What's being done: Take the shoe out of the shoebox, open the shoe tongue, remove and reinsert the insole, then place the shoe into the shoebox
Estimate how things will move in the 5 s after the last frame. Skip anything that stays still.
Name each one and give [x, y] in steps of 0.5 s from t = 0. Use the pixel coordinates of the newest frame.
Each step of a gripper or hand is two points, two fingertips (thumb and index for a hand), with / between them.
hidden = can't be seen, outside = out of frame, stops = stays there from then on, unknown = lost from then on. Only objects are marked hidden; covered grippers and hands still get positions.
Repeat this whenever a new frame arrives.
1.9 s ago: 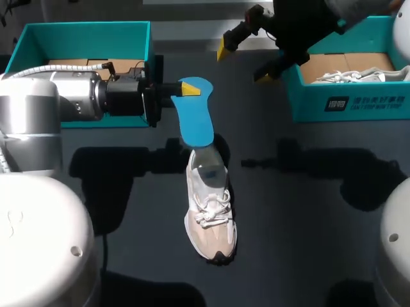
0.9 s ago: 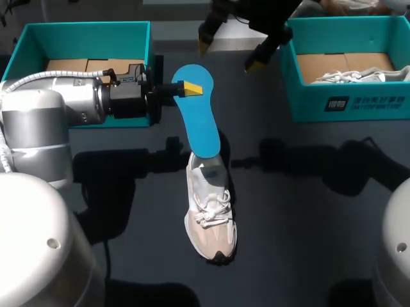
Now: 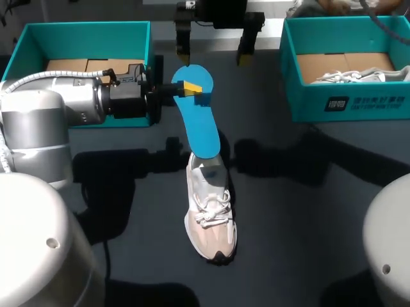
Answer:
blue and black insole: [197, 110] [197, 110] [197, 110] [197, 110] [197, 110] [197, 110] [197, 110] [195, 93] [193, 76] [190, 64] [189, 57]
robot's left gripper: [201, 96]/[201, 93] [201, 96]/[201, 93] [202, 96]/[201, 93] [202, 96]/[202, 93] [202, 96]/[202, 93] [202, 96]/[202, 93] [202, 96]/[202, 93] [201, 92]/[201, 90] [199, 68]/[198, 67] stops
robot's right gripper: [190, 67]/[235, 67] [188, 75]/[233, 73] [185, 70]/[229, 69] [207, 60]/[250, 67] [238, 77]/[273, 92] [243, 80]/[265, 104] [246, 77]/[255, 104] stops

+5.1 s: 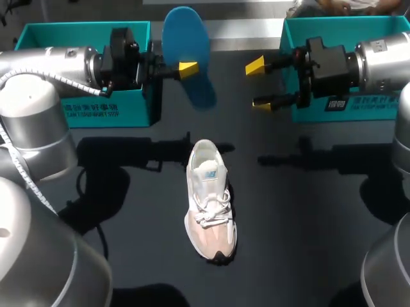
blue and black insole: [188, 56] [187, 59] [186, 66] [185, 78] [193, 78] [200, 79] [207, 80] [211, 80] [215, 80] [219, 81] [222, 81]
robot's left gripper: [198, 66]/[198, 68] [197, 67]/[197, 70] [195, 73]/[195, 76] [194, 80]/[194, 83] [198, 76]/[197, 78] [207, 82]/[207, 83] [212, 84]/[212, 85] [217, 83]/[218, 84] [220, 82]/[220, 84] [222, 82]/[222, 83] [211, 68]/[211, 86]
robot's right gripper: [246, 76]/[252, 104] [246, 76]/[252, 104] [246, 76]/[252, 104] [246, 76]/[252, 104] [244, 78]/[250, 105] [229, 77]/[234, 103] [219, 85]/[223, 105] [214, 98]/[215, 100] stops

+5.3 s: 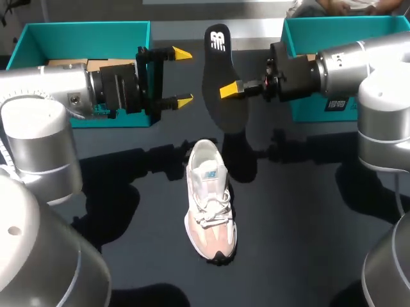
blue and black insole: [224, 81] [221, 82] [218, 82] [217, 82] [219, 82] [219, 83] [213, 89] [207, 96] [199, 108] [199, 113] [201, 128]
robot's left gripper: [190, 61]/[192, 97] [164, 89]/[163, 127] [150, 117]/[145, 151] [155, 118]/[144, 150] [155, 118]/[145, 149] [168, 136]/[156, 167] [180, 148]/[169, 178] [183, 148]/[173, 178] stops
robot's right gripper: [221, 98]/[221, 98] [223, 97]/[223, 98] [216, 105]/[216, 105] [216, 104]/[216, 105] [216, 104]/[216, 105] [218, 104]/[218, 104] [206, 117]/[206, 117] [207, 120]/[207, 119] [195, 135]/[195, 134] [195, 135]/[195, 135] [202, 147]/[202, 146]

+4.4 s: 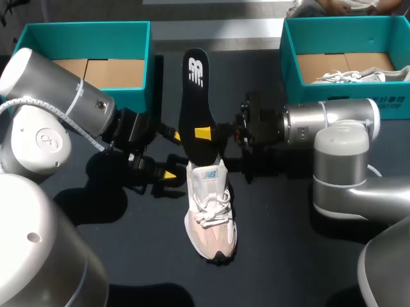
blue and black insole: [199, 111] [200, 125] [202, 139] [203, 147] [204, 147] [206, 155] [206, 161] [206, 163] [207, 173] [208, 182] [210, 184]
robot's right gripper: [195, 135]/[195, 135] [201, 144]/[201, 143] [203, 164]/[203, 163] [202, 174]/[203, 174] [203, 163]/[203, 159] [205, 161]/[205, 160] [204, 176]/[205, 175] [203, 159]/[204, 155] [205, 169]/[205, 169] [206, 177]/[207, 175] [207, 166]/[207, 165]

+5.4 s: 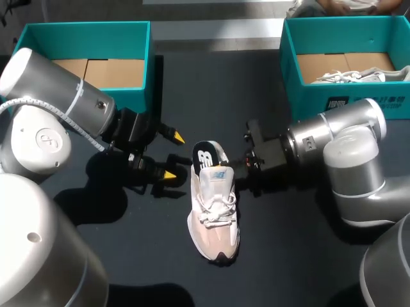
blue and black insole: [211, 191] [212, 195] [213, 199] stops
robot's left gripper: [181, 148]/[174, 178] [181, 148]/[174, 178] [181, 148]/[174, 178] [181, 148]/[174, 178] [181, 148]/[174, 178] [181, 148]/[174, 178] [181, 148]/[174, 178] [181, 148]/[174, 178] [181, 148]/[174, 178] [179, 147]/[168, 178] [140, 112]/[124, 143]
robot's right gripper: [208, 176]/[208, 176] [206, 177]/[207, 174] [208, 166]/[208, 165] [209, 179]/[209, 178] [205, 170]/[207, 166] [208, 161]/[208, 161] [204, 162]/[206, 160] [203, 150]/[206, 145] [216, 134]/[221, 130] [223, 144]/[223, 144] [215, 140]/[215, 140]

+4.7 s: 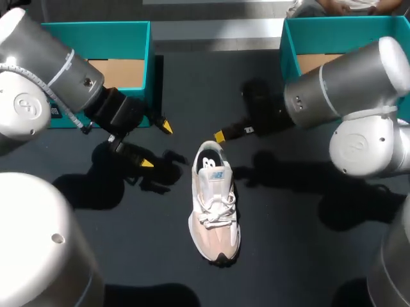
hand on the left: [350, 7]/[345, 15] [346, 6]/[339, 15] [354, 7]/[345, 15] [357, 8]/[350, 15] [356, 8]/[347, 15] [298, 20]/[291, 25] outside outside outside outside outside
hand on the right: [368, 9]/[373, 15] [375, 8]/[379, 15] [377, 9]/[385, 15] [379, 10]/[387, 15] [378, 11]/[387, 15] [381, 7]/[391, 15] outside outside outside outside outside
robot's left gripper: [169, 137]/[153, 167] [124, 98]/[108, 129] [115, 91]/[100, 123] stops
robot's right gripper: [217, 142]/[217, 142] [216, 145]/[216, 145] [217, 155]/[217, 155] [217, 159]/[217, 159] [213, 175]/[213, 175] [216, 182]/[216, 182] [214, 165]/[214, 165] [212, 175]/[212, 175] [214, 180]/[214, 180] [205, 185]/[220, 184] [195, 185]/[229, 180]

